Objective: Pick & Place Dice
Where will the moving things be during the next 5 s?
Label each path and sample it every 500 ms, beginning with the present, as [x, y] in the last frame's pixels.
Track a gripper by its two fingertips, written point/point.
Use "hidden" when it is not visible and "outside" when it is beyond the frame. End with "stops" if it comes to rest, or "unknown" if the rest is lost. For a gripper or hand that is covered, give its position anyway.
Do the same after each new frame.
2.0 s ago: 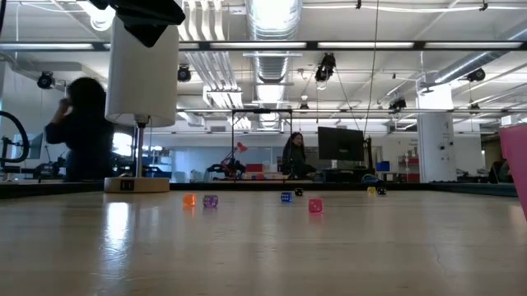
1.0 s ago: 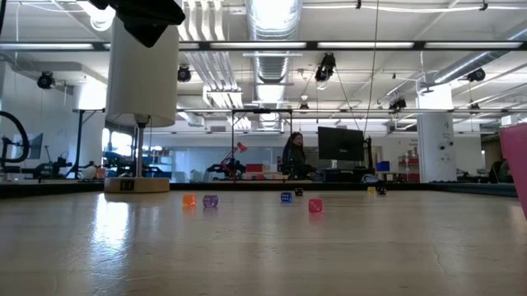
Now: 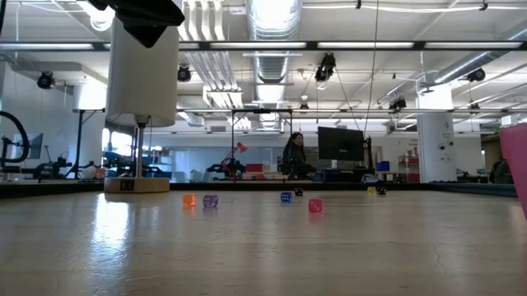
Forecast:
robot's left gripper: [181, 20]/[179, 16] [181, 20]/[178, 16] [181, 20]/[178, 16] [181, 20]/[178, 16] [181, 20]/[178, 16] [181, 20]/[178, 16] outside outside outside outside [190, 2]/outside

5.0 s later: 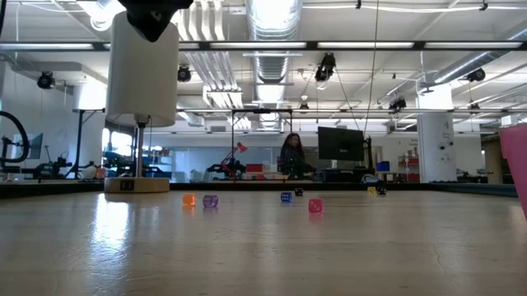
robot's right gripper: outside outside outside outside outside outside outside outside outside outside/[479, 21] outside/[513, 32]

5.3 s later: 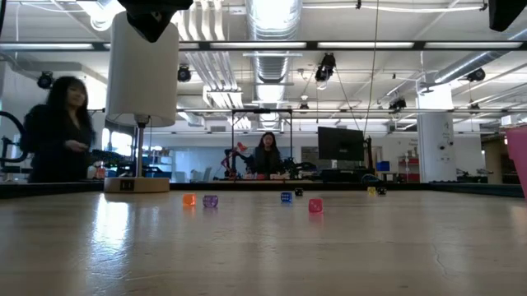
robot's right gripper: outside/[511, 26] outside/[471, 1] outside/[386, 16] [371, 38]/[373, 50] [366, 59]/[373, 73] [360, 71]/[364, 82] [355, 93]/[362, 98] [366, 124]/[377, 126] [377, 158]/[389, 157] [378, 181]/[389, 178] [374, 189]/[384, 186]

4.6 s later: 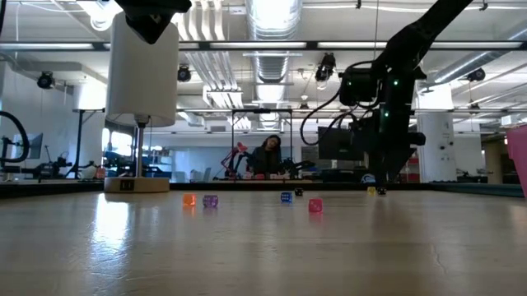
black die: [381, 191] [381, 191] [381, 191] [375, 173] [367, 150] [361, 132] hidden hidden hidden hidden hidden
robot's left gripper: [188, 7]/[186, 2] [188, 7]/[186, 2] [188, 7]/[186, 2] [188, 7]/[186, 2] [188, 7]/[186, 2] [196, 14]/[194, 10] [196, 14]/[194, 10] [197, 14]/[195, 10] [201, 11]/[200, 7] stops
robot's right gripper: [378, 183]/[389, 180] [377, 193]/[387, 189] [379, 194]/[385, 192] [381, 194]/[383, 193] [373, 173]/[375, 172] [360, 125]/[362, 126] [381, 69]/[379, 73] outside outside outside outside

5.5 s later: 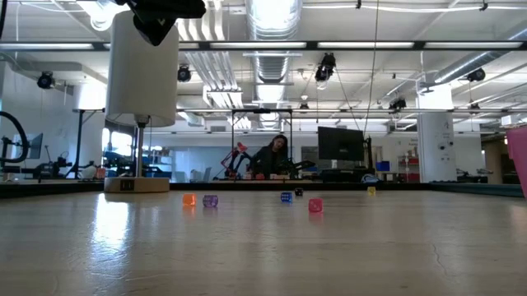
robot's right gripper: outside outside outside outside outside [374, 78]/[369, 83] [362, 108]/[365, 113] [369, 155]/[379, 156] [364, 166]/[379, 167] [367, 180]/[382, 179] [365, 183]/[381, 183]

